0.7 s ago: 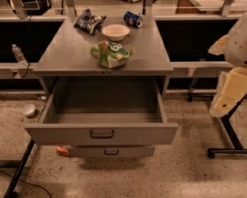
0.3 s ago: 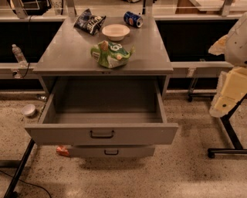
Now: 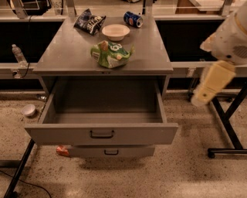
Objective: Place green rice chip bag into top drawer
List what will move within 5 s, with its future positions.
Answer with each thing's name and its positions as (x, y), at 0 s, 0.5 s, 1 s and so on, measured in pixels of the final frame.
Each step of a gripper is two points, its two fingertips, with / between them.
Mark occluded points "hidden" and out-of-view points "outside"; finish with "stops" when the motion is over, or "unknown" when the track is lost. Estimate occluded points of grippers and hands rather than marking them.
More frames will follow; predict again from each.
green rice chip bag: (111, 55) (111, 55) (111, 55) (111, 55) (111, 55) (111, 54) (109, 52) (107, 53) (104, 59) (106, 66) (102, 75)
robot gripper with yellow fingers: (196, 104)/(194, 97) (156, 78)/(157, 72) (131, 62)/(133, 57) (117, 57)/(119, 52) (110, 64)/(113, 56) (107, 67)/(110, 56) (106, 66)/(109, 55) (107, 66)/(110, 58) (110, 70)/(112, 65) (112, 78)/(115, 73) (110, 86)/(112, 78)

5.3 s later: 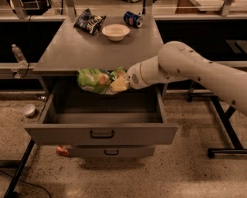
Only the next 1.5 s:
green rice chip bag: (100, 81) (101, 93) (103, 105) (104, 114)
robot gripper with yellow fingers: (108, 90)/(110, 81) (113, 87)/(115, 79) (119, 83)/(120, 78) (123, 80)/(123, 77)

